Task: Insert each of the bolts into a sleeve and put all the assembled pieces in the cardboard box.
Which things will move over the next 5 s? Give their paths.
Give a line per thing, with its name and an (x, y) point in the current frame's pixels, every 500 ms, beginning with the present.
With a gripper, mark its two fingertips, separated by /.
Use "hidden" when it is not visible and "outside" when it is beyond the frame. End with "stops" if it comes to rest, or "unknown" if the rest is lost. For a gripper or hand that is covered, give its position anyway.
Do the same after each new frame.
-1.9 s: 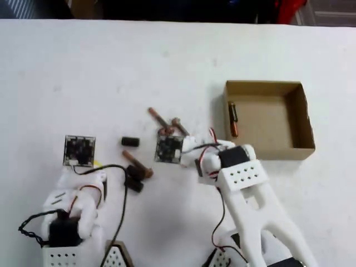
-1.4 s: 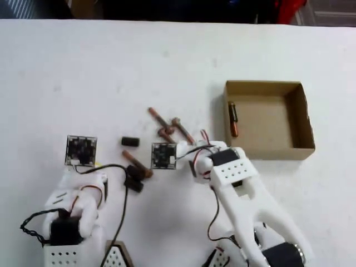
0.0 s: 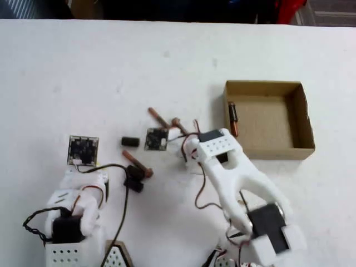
black sleeve: hidden hidden hidden (203, 135) (212, 136) (215, 145) (214, 150) (213, 151) (216, 150) (218, 149) (228, 145)
left gripper: (90, 161)/(95, 161) (90, 160)/(96, 160) (90, 160)/(96, 160) (90, 159)/(96, 159) (90, 157)/(95, 158) (89, 155)/(94, 157) (87, 154)/(92, 155) (84, 147)/(88, 149) (91, 144)/(94, 148) (97, 140)/(101, 146) (115, 137)/(117, 148)
right gripper: (194, 162)/(197, 153) (197, 154)/(204, 146) (197, 145)/(205, 137) (201, 139)/(210, 132) (208, 139)/(219, 133) (210, 149)/(221, 143) (208, 154)/(219, 148) (207, 153)/(219, 148) (209, 153)/(221, 148) (212, 152)/(224, 147) (221, 147)/(233, 144)

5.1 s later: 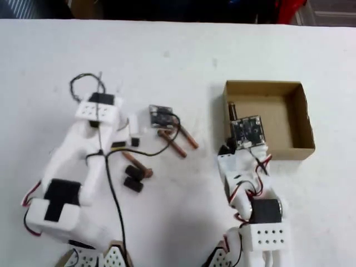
copper bolt: (137, 164) (137, 164) (137, 164) (137, 164) (137, 164) (138, 164) (140, 160) (142, 156) hidden hidden (132, 121)
black sleeve: (230, 144) (234, 143) (233, 145) (233, 146) (232, 147) (232, 147) (232, 147) (231, 147) (230, 145) (228, 144) (221, 142)
black sleeve: (135, 172) (135, 172) (135, 172) (135, 172) (135, 173) (133, 176) (131, 179) stops
black sleeve: (133, 184) (133, 184) (133, 184) (133, 184) (133, 184) (132, 187) (130, 190) stops
left gripper: (120, 136)/(121, 149) (132, 142)/(132, 159) (134, 144)/(131, 160) (139, 151)/(134, 166) (142, 155)/(137, 170) (142, 159)/(138, 171) (144, 160)/(140, 168) (144, 149)/(142, 157) (139, 132)/(141, 138) (135, 116)/(141, 121) (135, 108)/(142, 110)
right gripper: (224, 145)/(236, 142) (226, 143)/(239, 142) (226, 145)/(239, 143) (226, 148)/(238, 145) (225, 149)/(238, 146) (225, 150)/(238, 146) (225, 150)/(238, 146) (225, 149)/(237, 146) (223, 148)/(235, 144) (221, 146)/(233, 142) (213, 145)/(226, 140)

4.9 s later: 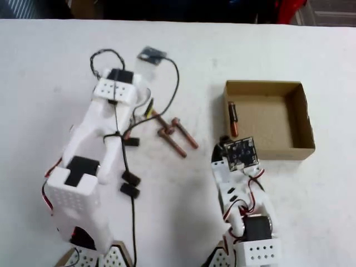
copper bolt: (133, 123) (130, 113) (125, 105) (119, 102) (126, 100) (140, 100) (149, 107) (153, 111) (155, 113) (162, 119) (164, 131)
black sleeve: (225, 141) (204, 145) (182, 146) (172, 149) (167, 150) (166, 149) (165, 146) (166, 146) (166, 146) hidden hidden
left gripper: (136, 110)/(143, 112) (131, 100)/(139, 102) (125, 92)/(133, 93) (117, 90)/(126, 91) (123, 95)/(132, 95) (139, 99)/(150, 99) (147, 105)/(159, 106) (150, 109)/(163, 110) (152, 111)/(164, 113) (159, 117)/(171, 120) (161, 128)/(173, 131)
right gripper: (217, 144)/(230, 140) (197, 147)/(209, 141) (174, 147)/(187, 139) (164, 150)/(176, 141) (160, 152)/(172, 142) (158, 150)/(170, 141) (158, 147)/(170, 137) stops

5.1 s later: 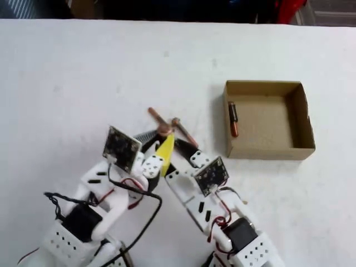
copper bolt: (164, 133) (166, 138) (172, 140) (190, 135) (213, 129) (236, 124) (259, 118) (249, 124) (243, 126) stops
black sleeve: hidden (166, 147) (174, 145) (190, 140) hidden hidden hidden hidden hidden hidden (241, 118)
left gripper: (161, 130)/(173, 133) (155, 125)/(183, 140) (131, 101)/(165, 113) (85, 118)/(89, 120) (88, 134)/(93, 135) (91, 149)/(96, 150) (95, 165)/(100, 165) stops
right gripper: (159, 147)/(172, 138) (159, 145)/(173, 137) (166, 141)/(180, 134) (184, 137)/(196, 131) (207, 131)/(219, 127) (230, 125)/(242, 122) (254, 118)/(265, 118) (244, 120)/(255, 118) (238, 120)/(250, 118) (235, 117)/(250, 114) (230, 113)/(245, 109)

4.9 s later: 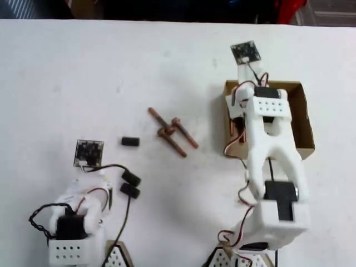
left gripper: (96, 166)/(102, 167) (96, 166)/(102, 167) (96, 166)/(101, 167) (82, 167)/(88, 167) (68, 168)/(74, 167) (59, 171)/(65, 169) (55, 173)/(60, 170) stops
right gripper: (235, 111)/(250, 107) (211, 121)/(225, 114) (187, 131)/(200, 120) (165, 151)/(177, 139) (143, 171)/(154, 158) (134, 176)/(143, 163) (130, 179)/(138, 166) (127, 184)/(136, 171) (128, 185)/(135, 173) (131, 183)/(136, 174) (138, 177)/(144, 169)

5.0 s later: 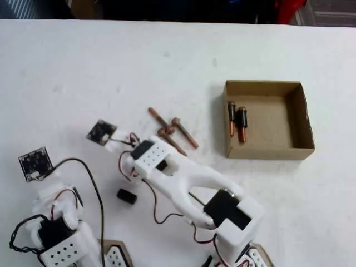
black sleeve: hidden hidden hidden (159, 169) hidden hidden (208, 117) (216, 145) (216, 142) (216, 139) (216, 137)
left gripper: (52, 173)/(57, 170) (52, 173)/(57, 170) (52, 173)/(57, 170) (52, 173)/(57, 170) (52, 173)/(57, 170) (51, 172)/(56, 169) (51, 171)/(56, 169) (75, 167)/(81, 166) (80, 167)/(86, 166) (85, 166)/(91, 165) (88, 165)/(93, 165)
right gripper: (138, 177)/(144, 169) (148, 170)/(154, 162) (155, 165)/(162, 157) (154, 171)/(161, 163) (158, 158)/(164, 150) (162, 141)/(169, 133) (202, 123)/(214, 114) (209, 149)/(223, 140) (209, 143)/(223, 137) (208, 137)/(222, 133) (208, 134)/(222, 131)

